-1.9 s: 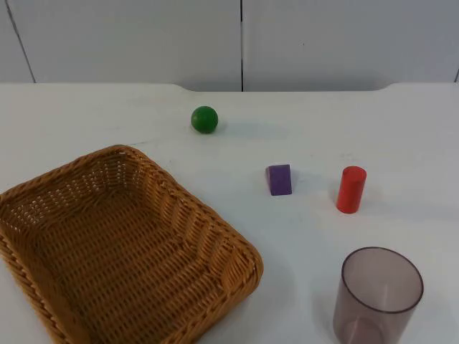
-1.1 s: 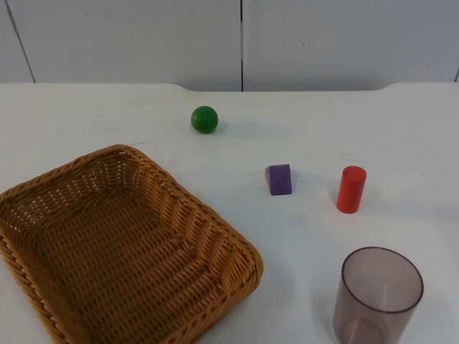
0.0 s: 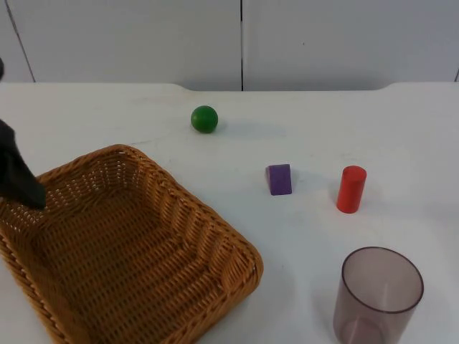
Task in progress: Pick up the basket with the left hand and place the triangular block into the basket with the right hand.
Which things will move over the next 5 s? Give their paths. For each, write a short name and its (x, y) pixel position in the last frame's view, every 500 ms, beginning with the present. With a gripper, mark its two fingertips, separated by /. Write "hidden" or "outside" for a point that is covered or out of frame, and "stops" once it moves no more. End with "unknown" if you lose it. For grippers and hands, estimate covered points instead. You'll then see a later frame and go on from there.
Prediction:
brown wicker basket: (120, 255) (120, 255) (120, 255) (118, 267) (90, 273) (59, 256) (77, 220) (87, 222) stops
left gripper: (42, 207)/(0, 240) (58, 244)/(4, 281) (75, 281)/(8, 322) (59, 287)/(24, 305) (49, 290)/(34, 295) outside (24, 213)/(12, 217) (35, 220)/(23, 224) stops
right gripper: outside outside outside outside outside outside outside outside outside (355, 37)/(452, 17) (285, 105)/(365, 90)

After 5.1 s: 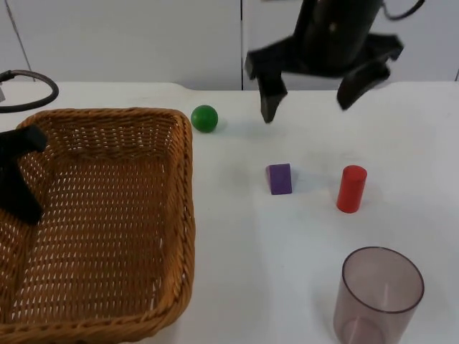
brown wicker basket: (89, 223) (90, 221) (89, 220) (89, 220) (89, 220) (89, 221) (90, 222) (90, 222) (90, 223) (96, 224) (156, 244)
purple triangular block: (279, 179) (279, 179) (279, 179) (287, 158) (317, 57) hidden hidden hidden (120, 214) (125, 216) (180, 238)
left gripper: (38, 221)/(26, 225) (39, 219)/(27, 223) (39, 218)/(27, 221) (39, 218)/(27, 221) (39, 218)/(27, 221) (40, 219)/(28, 222) (40, 219)/(28, 223) (40, 220)/(28, 223) (40, 220)/(28, 224) (47, 219)/(34, 223) (108, 244)/(93, 244)
right gripper: (268, 122)/(343, 108) (250, 166)/(309, 159) (252, 178)/(302, 176) (274, 160)/(298, 157) (299, 59)/(328, 52) outside outside outside (103, 136)/(128, 128) outside outside

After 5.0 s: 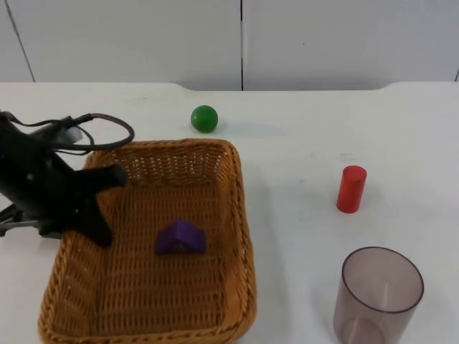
left gripper: (108, 244)/(93, 244) (97, 195)/(45, 206) (78, 120)/(0, 141) outside outside outside outside outside outside outside outside

